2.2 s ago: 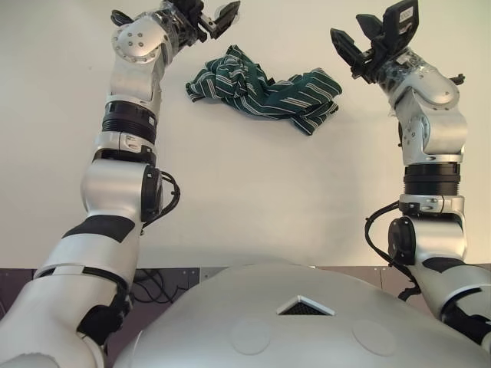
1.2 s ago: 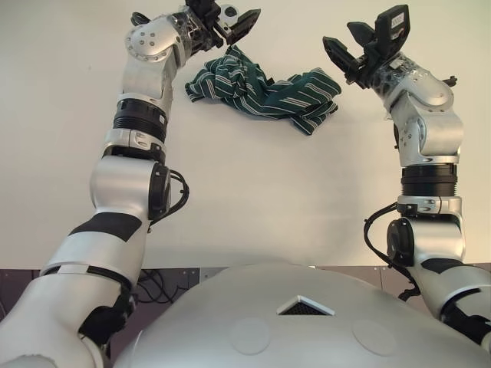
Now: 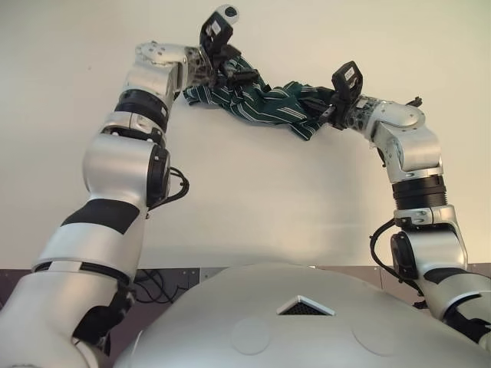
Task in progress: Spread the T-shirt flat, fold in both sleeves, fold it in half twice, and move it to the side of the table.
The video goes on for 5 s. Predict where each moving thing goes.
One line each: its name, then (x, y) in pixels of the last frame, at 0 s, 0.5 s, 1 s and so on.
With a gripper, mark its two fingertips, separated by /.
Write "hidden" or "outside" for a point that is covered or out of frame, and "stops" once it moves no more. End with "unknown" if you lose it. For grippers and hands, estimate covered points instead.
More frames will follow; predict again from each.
green striped T-shirt: (259, 97) (258, 95) (256, 92) (255, 90) (253, 91) (251, 91) (251, 111) (254, 153) (263, 151) (263, 147) (262, 146)
left gripper: (258, 74)/(241, 52) (255, 65)/(243, 49) (253, 56)/(246, 47) (251, 48)/(249, 44) outside outside outside (234, 85)/(232, 78) (242, 64)/(240, 59) (223, 35)/(212, 26) (231, 91)/(220, 74)
right gripper: (300, 101)/(306, 95) (299, 88)/(306, 82) (299, 74)/(306, 68) (298, 61)/(306, 54) outside outside outside (326, 86)/(334, 76) (299, 69)/(305, 61) (323, 42)/(337, 35) (334, 75)/(346, 68)

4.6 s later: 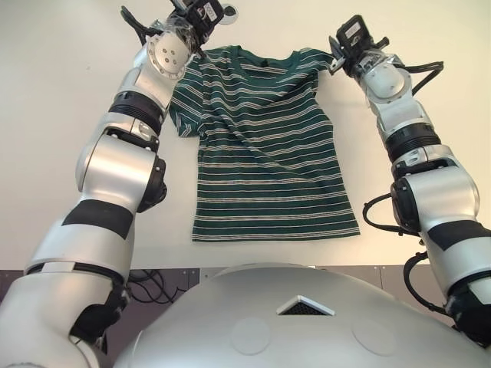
left gripper: (218, 29)/(204, 19) (234, 107)/(224, 88) (224, 173)/(222, 155) (219, 200)/(220, 183) (219, 200)/(220, 183) (223, 197)/(223, 180) (229, 192)/(228, 176) (226, 192)/(226, 176) stops
right gripper: (330, 37)/(347, 29) (335, 84)/(345, 77) (326, 80)/(338, 73) (316, 85)/(325, 77) (311, 88)/(320, 80) (335, 76)/(345, 69) (374, 56)/(387, 51) (357, 107)/(372, 108) (329, 127)/(333, 123) (334, 112)/(337, 92) (368, 84)/(381, 61)

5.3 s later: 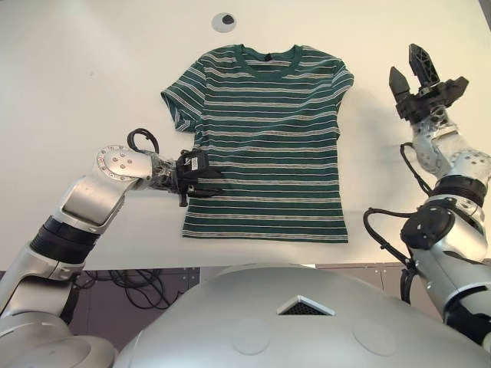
green striped T-shirt: (264, 143) (261, 144) (259, 145) (254, 145) (255, 145) (256, 145) stops
left gripper: (223, 192)/(224, 176) (218, 195)/(220, 178) (214, 198)/(216, 180) (209, 195)/(211, 179) (210, 195)/(212, 178) (211, 195)/(213, 177) (213, 194)/(214, 177) (215, 194)/(216, 177) (217, 193)/(218, 176) (219, 192)/(219, 176) (220, 192)/(220, 175)
right gripper: (393, 67)/(411, 44) (364, 80)/(381, 60) (336, 94)/(350, 76) (333, 90)/(340, 84) (343, 98)/(346, 88) (353, 105)/(353, 91) (354, 102)/(353, 87) (351, 92)/(350, 77) (347, 82)/(347, 68) (329, 75)/(333, 66) (323, 73)/(329, 68)

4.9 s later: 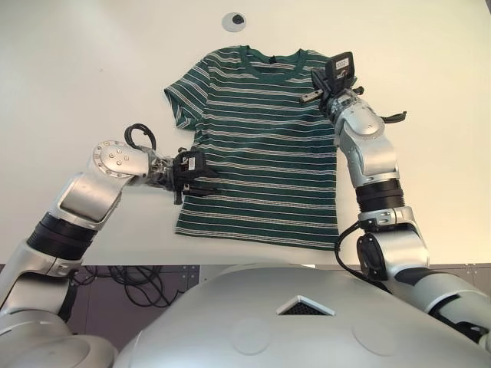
right gripper: (312, 70)/(319, 67) (366, 87)/(367, 75) (340, 82)/(340, 68) (343, 74)/(344, 64) (314, 52)/(319, 48) (289, 60)/(295, 56) (325, 38)/(344, 31) (327, 102)/(328, 93) (302, 103)/(313, 99) (311, 80)/(323, 77) (309, 85)/(316, 80)

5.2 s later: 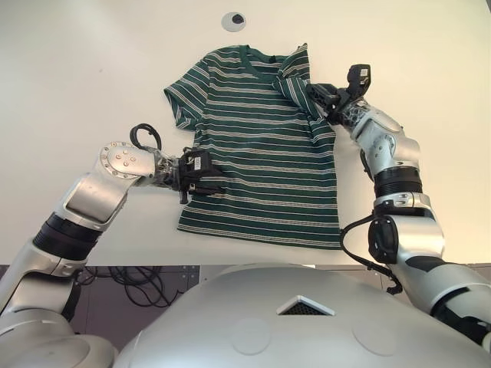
left gripper: (226, 190)/(225, 174) (227, 190)/(225, 174) (228, 190)/(225, 174) (228, 190)/(226, 174) (229, 190)/(226, 174) (235, 158)/(230, 143) (243, 118)/(235, 104) (251, 79)/(240, 65) (248, 71)/(232, 58) (241, 73)/(220, 59) (203, 24)/(177, 20)
right gripper: (307, 89)/(311, 84) (288, 95)/(294, 90) (326, 85)/(331, 80) (353, 77)/(358, 72) (334, 77)/(340, 73) (334, 74)/(343, 70) (339, 71)/(352, 66) (344, 67)/(360, 61) (336, 44)/(353, 38) (327, 18)/(343, 9) (331, 90)/(337, 81)

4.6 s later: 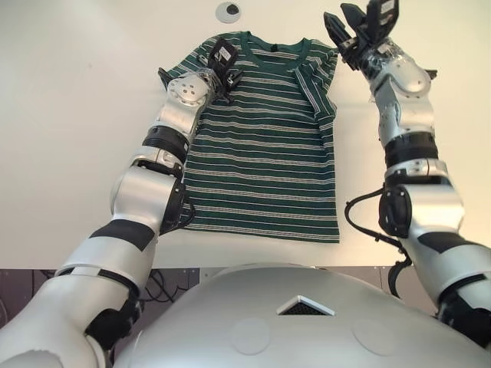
left gripper: (240, 73)/(218, 59) (193, 12)/(167, 10) (185, 0)/(158, 0) (183, 7)/(158, 7) (169, 45)/(147, 43) (161, 80)/(145, 76) (176, 103)/(173, 92) (182, 110)/(179, 96) (186, 104)/(183, 90) (190, 107)/(186, 95) (191, 107)/(186, 96)
right gripper: (325, 12)/(341, 3) (332, 110)/(336, 100) (331, 118)/(333, 109) (324, 107)/(329, 98) (307, 103)/(319, 96) (293, 97)/(310, 90) (294, 86)/(310, 75) (298, 90)/(315, 79) (294, 87)/(310, 75) stops

